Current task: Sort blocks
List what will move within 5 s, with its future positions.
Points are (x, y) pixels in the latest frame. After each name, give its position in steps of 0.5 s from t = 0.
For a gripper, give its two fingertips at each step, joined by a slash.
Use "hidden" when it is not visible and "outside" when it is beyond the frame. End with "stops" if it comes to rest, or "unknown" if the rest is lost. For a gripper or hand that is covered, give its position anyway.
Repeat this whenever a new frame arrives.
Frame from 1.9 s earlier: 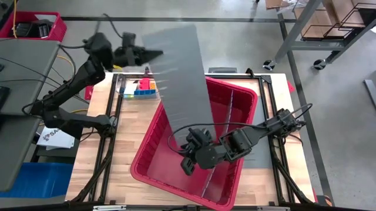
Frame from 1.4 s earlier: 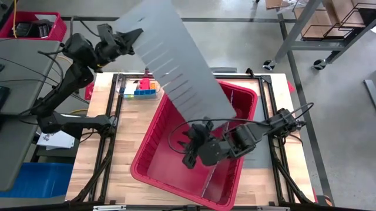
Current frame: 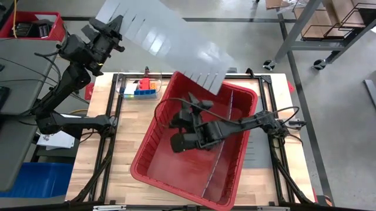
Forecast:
gray slotted divider: (164, 39) (164, 38) (163, 38) (163, 39) (161, 40) (161, 53) (164, 79) (166, 98) (167, 117) (169, 125) (169, 125)
robot's left gripper: (122, 16)/(122, 16) (120, 16)/(120, 16) (118, 14)/(118, 14) (120, 15)/(120, 15) (120, 17)/(120, 17) (125, 25)/(125, 25) (144, 53)/(144, 53) (161, 76)/(161, 76) (180, 76)/(180, 76) (175, 85)/(175, 85) (182, 81)/(182, 81)
robot's right gripper: (183, 97)/(188, 93) (181, 90)/(185, 85) (185, 77)/(188, 74) (185, 75)/(187, 73) (187, 70)/(187, 69) (186, 78)/(186, 78) (181, 112)/(181, 112) (167, 142)/(167, 142) (159, 149)/(159, 149) (167, 152)/(167, 152) (166, 148)/(166, 148)

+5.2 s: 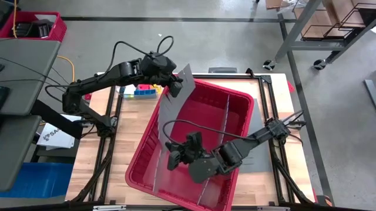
gray slotted divider: (169, 124) (170, 124) (171, 125) (172, 125) (172, 125) (172, 125) (168, 122) (162, 118) (159, 115) (162, 119) (166, 123)
red plastic bin: (192, 144) (192, 143) (192, 143) (192, 142) (192, 142) (192, 142) (192, 140) (191, 138) stops
gray slotted divider: (217, 149) (217, 148) (217, 148) (217, 148) (217, 148) (217, 148) (216, 145) (215, 141) stops
robot's left gripper: (182, 77)/(182, 77) (179, 72)/(179, 72) (184, 76)/(184, 76) (184, 76)/(184, 76) (183, 76)/(183, 76) (182, 75)/(182, 75) (185, 75)/(185, 75) (188, 77)/(188, 77) (187, 82)/(188, 83) (185, 86)/(187, 88) (185, 81)/(188, 84)

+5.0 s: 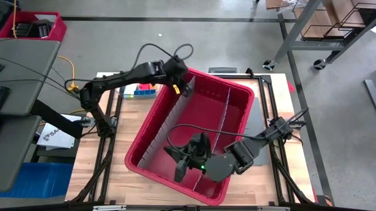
gray slotted divider: (166, 123) (167, 124) (167, 124) (172, 130) (177, 137) (181, 142) (183, 141) (183, 141) (183, 141) (183, 143) (183, 145)
red plastic bin: (190, 135) (190, 135) (190, 135) (197, 139) (205, 142) (211, 144) (212, 144) (213, 144) (213, 144) (212, 145) (211, 147)
gray slotted divider: (215, 139) (215, 139) (215, 139) (221, 141) (227, 142) (232, 142) (233, 141) (233, 141) (233, 141) (232, 143) (231, 144)
robot's left gripper: (185, 81)/(188, 84) (158, 75)/(160, 77) (133, 108)/(133, 108) (129, 137)/(129, 137) (140, 162)/(140, 162) (161, 173)/(161, 173) (146, 153)/(146, 153) (160, 147)/(160, 147) (171, 159)/(171, 159) (169, 176)/(169, 176) (176, 183)/(176, 183)
robot's right gripper: (164, 147)/(164, 147) (165, 149)/(165, 149) (165, 153)/(165, 153) (170, 151)/(170, 151) (174, 160)/(174, 160) (183, 171)/(183, 171) (180, 184)/(180, 184) (194, 144)/(194, 144) (204, 151)/(204, 151) (206, 153)/(206, 153) (206, 149)/(206, 149)

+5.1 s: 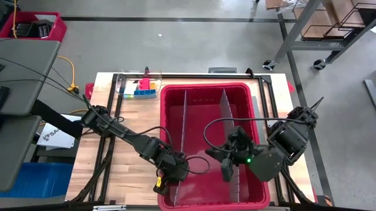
red plastic bin: (210, 147) (210, 147) (210, 147) (209, 148) (204, 148) (201, 148) stops
robot's left gripper: (178, 182)/(178, 182) (177, 177)/(177, 177) (176, 177)/(176, 177) (169, 177)/(169, 177) (165, 184)/(165, 184) (157, 188)/(157, 188) (155, 194)/(155, 194) (163, 196)/(163, 196) (169, 203)/(169, 203) (177, 201)/(177, 201) (161, 180)/(161, 180)
robot's right gripper: (206, 153)/(206, 153) (235, 188)/(235, 188) (273, 210)/(273, 210) (275, 205)/(275, 205) (269, 202)/(269, 202) (269, 202)/(269, 202) (270, 202)/(270, 202) (268, 201)/(268, 201) (265, 199)/(265, 199) (262, 197)/(262, 197) (260, 196)/(260, 196)

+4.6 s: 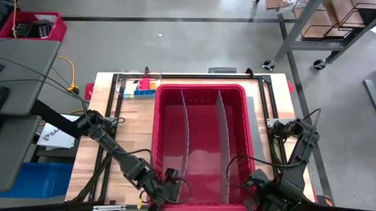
robot's left gripper: (175, 198)/(175, 198) (156, 172)/(156, 172) (150, 147)/(150, 147) (149, 163)/(149, 163) (162, 161)/(162, 161) (165, 181)/(165, 181) (168, 189)/(168, 189) (173, 192)/(173, 192) (176, 195)/(176, 195) (168, 178)/(168, 178) (156, 139)/(156, 139)
robot's right gripper: (261, 197)/(261, 197) (260, 196)/(260, 196) (263, 199)/(263, 199) (248, 202)/(248, 202) (271, 206)/(271, 206) (264, 201)/(264, 201) (258, 197)/(258, 197) (257, 197)/(257, 197) (257, 198)/(257, 198) (255, 197)/(255, 197) (238, 181)/(238, 181)

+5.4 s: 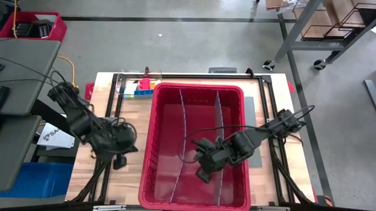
robot's left gripper: (138, 152)/(138, 152) (140, 139)/(140, 139) (140, 149)/(140, 149) (150, 161)/(150, 161) (152, 160)/(152, 160) (149, 158)/(149, 158) (158, 154)/(158, 154) (174, 183)/(174, 183) (170, 174)/(170, 174) (163, 169)/(163, 169) (165, 177)/(165, 177)
robot's right gripper: (202, 164)/(202, 164) (196, 162)/(196, 162) (191, 154)/(191, 154) (182, 153)/(182, 153) (176, 154)/(176, 154) (190, 157)/(190, 157) (205, 179)/(205, 179) (224, 189)/(224, 189) (237, 191)/(237, 191) stops

